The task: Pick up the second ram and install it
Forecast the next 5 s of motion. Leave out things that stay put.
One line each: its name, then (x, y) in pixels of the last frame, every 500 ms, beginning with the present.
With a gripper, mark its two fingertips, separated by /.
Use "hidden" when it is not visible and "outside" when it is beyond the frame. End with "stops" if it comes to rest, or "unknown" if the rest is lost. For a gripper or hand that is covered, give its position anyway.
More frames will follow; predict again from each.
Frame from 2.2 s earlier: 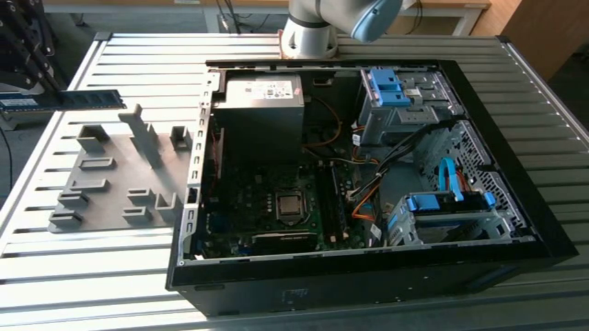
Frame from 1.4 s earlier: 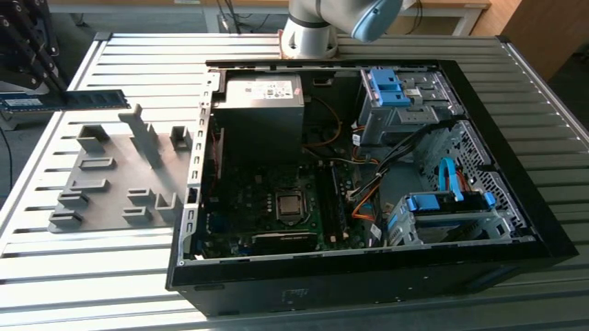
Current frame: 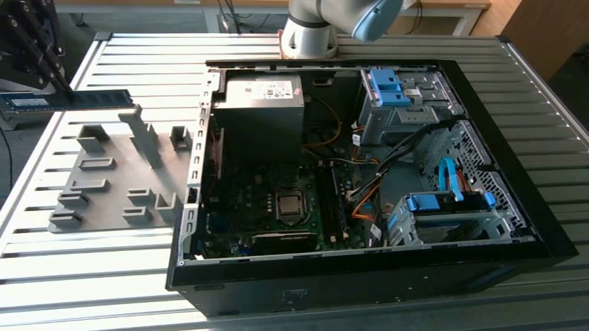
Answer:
blue RAM stick: (65, 101) (68, 101) (71, 100) (74, 100) (77, 100) (80, 100) (83, 100) (85, 100) (88, 100) (91, 100) (93, 100)
gripper: (68, 103)/(67, 106) (70, 103)/(69, 106) (73, 103)/(72, 106) (75, 103)/(74, 106) (78, 103)/(77, 106) (82, 103)/(81, 106) (84, 103)/(83, 106) (86, 103)/(85, 106) (89, 103)/(88, 106) (92, 103)/(91, 106) (94, 103)/(93, 105)

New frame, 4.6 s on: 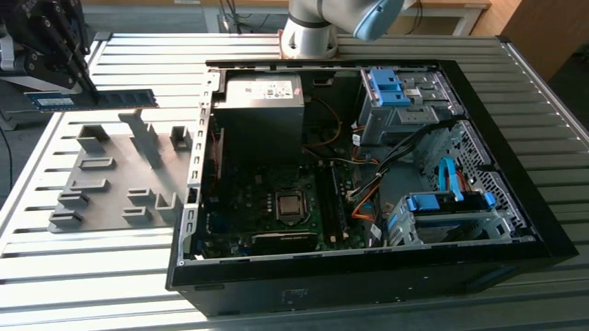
blue RAM stick: (91, 100) (94, 100) (97, 100) (101, 100) (105, 100) (110, 99) (114, 99) (118, 99) (122, 99) (127, 99) (131, 99)
gripper: (92, 103)/(91, 106) (95, 103)/(94, 105) (98, 103)/(97, 105) (102, 103)/(101, 105) (106, 103)/(105, 105) (110, 103)/(109, 105) (114, 103)/(113, 105) (118, 103)/(117, 105) (122, 103)/(121, 105) (127, 103)/(126, 105) (130, 102)/(130, 105)

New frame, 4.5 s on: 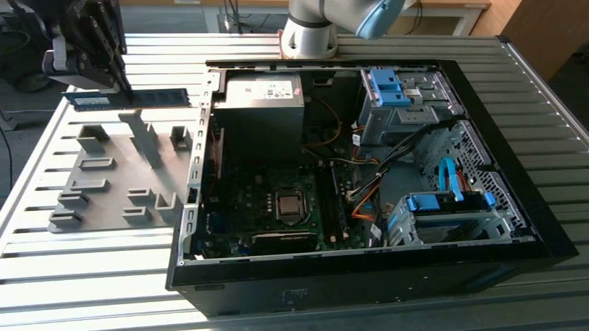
blue RAM stick: (127, 99) (131, 99) (136, 99) (140, 99) (153, 99) (167, 99) (180, 99) (195, 99) (209, 99) (223, 99) (235, 99)
gripper: (127, 103)/(126, 105) (130, 102)/(130, 105) (134, 102)/(133, 105) (139, 102)/(138, 105) (147, 102)/(147, 105) (163, 102)/(162, 105) (177, 103)/(177, 105) (191, 103)/(191, 105) (205, 103)/(205, 105) (219, 103)/(219, 105) (232, 103)/(231, 105)

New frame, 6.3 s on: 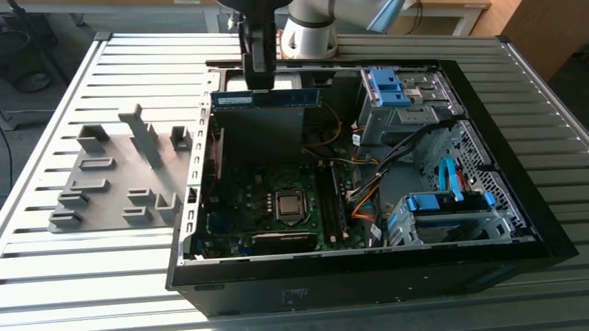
blue RAM stick: (265, 99) (275, 99) (286, 99) (298, 99) (309, 99) (313, 99) stops
gripper: (261, 103)/(261, 105) (271, 103)/(271, 105) (280, 103)/(280, 105) (291, 103)/(292, 106) (304, 103)/(304, 106) stops

